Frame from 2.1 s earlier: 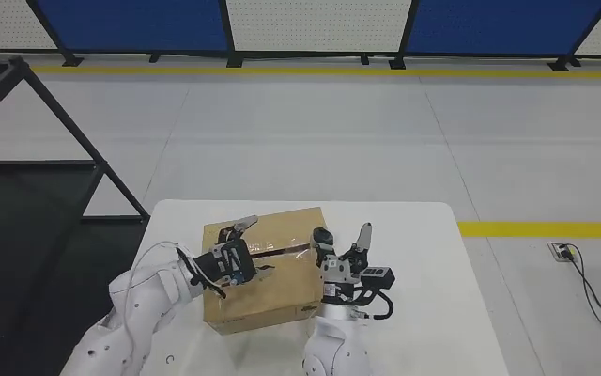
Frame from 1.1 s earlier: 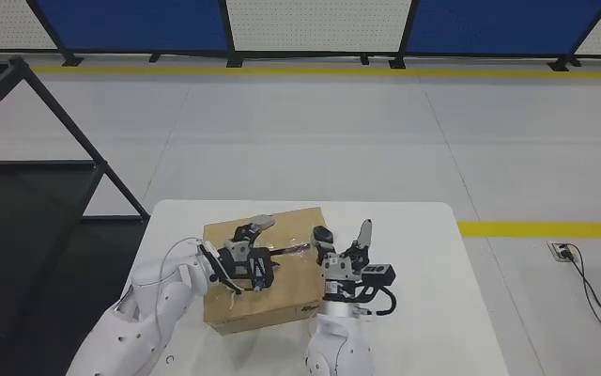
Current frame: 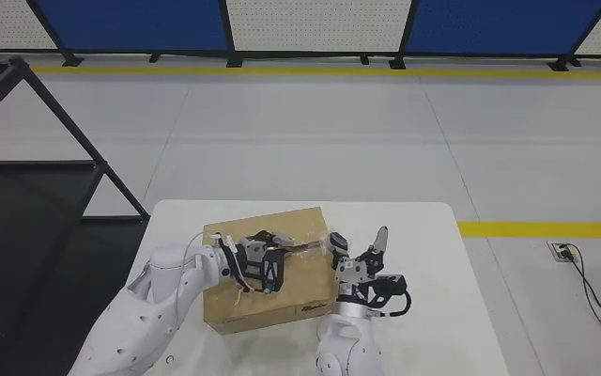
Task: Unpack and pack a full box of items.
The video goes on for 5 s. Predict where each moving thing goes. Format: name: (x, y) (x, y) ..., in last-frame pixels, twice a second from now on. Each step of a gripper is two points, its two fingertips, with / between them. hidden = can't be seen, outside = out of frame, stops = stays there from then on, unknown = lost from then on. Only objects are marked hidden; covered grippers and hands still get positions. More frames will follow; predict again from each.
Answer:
clear packing tape strip: (290, 250) (290, 249) (289, 247) (287, 245) (285, 244) (280, 244) (275, 245) (270, 245) (266, 246) (261, 246) (256, 247)
robot's left gripper: (292, 235)/(292, 252) (291, 244)/(291, 244) (289, 239)/(289, 239) (284, 232)/(284, 232) (275, 230)/(275, 230) (245, 220)/(246, 221) (218, 212)/(219, 212) (216, 211)/(216, 212) (210, 216)/(211, 217) (197, 221)/(197, 221) (182, 232)/(182, 232)
robot's right gripper: (387, 229)/(334, 236) (390, 230)/(336, 236) (387, 228)/(334, 235) (386, 226)/(333, 232) (380, 223)/(326, 231) (368, 221)/(317, 234) (349, 220)/(300, 243) (339, 224)/(291, 255) (347, 227)/(291, 265) (356, 209)/(301, 240) (346, 209)/(298, 244)

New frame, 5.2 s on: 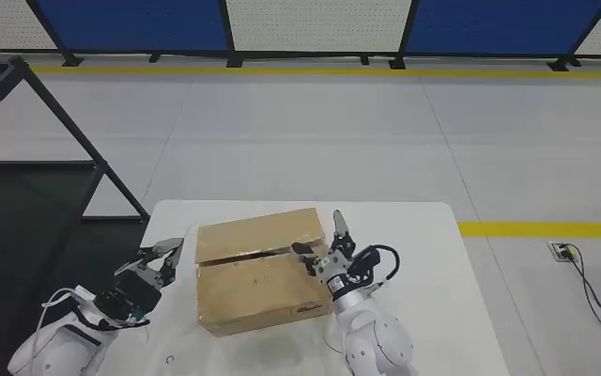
brown cardboard box: (263, 271) (263, 271) (263, 271) (261, 271) (258, 271) (257, 271) (255, 271) (252, 271) stops
robot's left gripper: (183, 236)/(183, 237) (185, 241)/(186, 241) (185, 247)/(186, 248) (189, 250)/(189, 250) (192, 254)/(192, 254) (187, 248)/(187, 249) (184, 255)/(184, 256) stops
robot's right gripper: (339, 211)/(295, 247) (331, 213)/(294, 251) (335, 211)/(291, 246) (318, 210)/(279, 247) (315, 205)/(274, 242) (317, 204)/(275, 239) (316, 201)/(273, 235) (312, 201)/(267, 237) (309, 202)/(265, 238) (293, 205)/(256, 246) (305, 193)/(264, 229)

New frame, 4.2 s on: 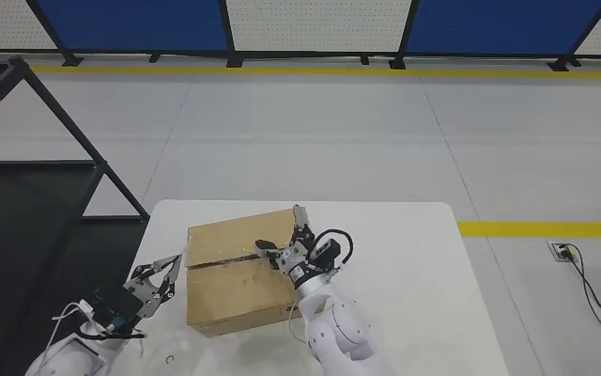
robot's left gripper: (180, 253)/(181, 253) (182, 254)/(183, 254) (182, 252)/(183, 253) (183, 252)/(183, 252) (182, 252)/(183, 253) (181, 253)/(182, 253) (182, 255)/(182, 255) (168, 252)/(185, 264) (135, 247)/(173, 270) (126, 250)/(164, 270) (106, 254)/(146, 271)
robot's right gripper: (299, 205)/(260, 244) (299, 201)/(256, 238) (300, 193)/(274, 222) (261, 224)/(261, 224) (264, 241)/(265, 241) (263, 244)/(263, 245) (249, 251)/(249, 251) (242, 252)/(242, 252) stops

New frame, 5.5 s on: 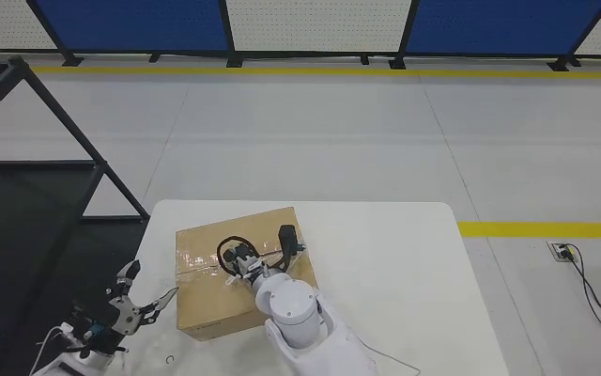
robot's left gripper: (129, 260)/(178, 291) (134, 256)/(184, 286) (125, 250)/(174, 274) (128, 245)/(173, 267) (127, 250)/(166, 268) (132, 252)/(167, 269) (117, 253)/(156, 269) (147, 253)/(182, 275) (149, 255)/(181, 273) (148, 256)/(179, 273) (144, 255)/(175, 272)
robot's right gripper: (232, 245)/(232, 246) (212, 265)/(212, 266) (204, 266)/(204, 267) (202, 262)/(202, 262) (196, 249)/(196, 250) (201, 246)/(201, 246) (202, 255)/(202, 255) (203, 256)/(204, 257) (201, 252)/(201, 252) (204, 257)/(205, 257) (235, 249)/(235, 249)

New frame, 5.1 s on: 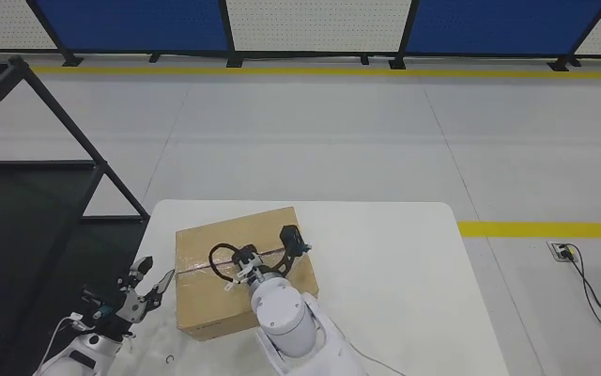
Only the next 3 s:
brown cardboard box: (243, 273) (243, 273) (245, 273) (250, 273) stops
robot's left gripper: (144, 255)/(175, 272) (142, 255)/(173, 273) (127, 253)/(166, 272) (89, 252)/(153, 273) (94, 248)/(158, 271) stops
robot's right gripper: (241, 247)/(242, 247) (282, 242)/(282, 242) (289, 236)/(289, 236) (282, 244)/(282, 245) (299, 232)/(299, 232) (317, 229)/(317, 229) (365, 213)/(351, 225)

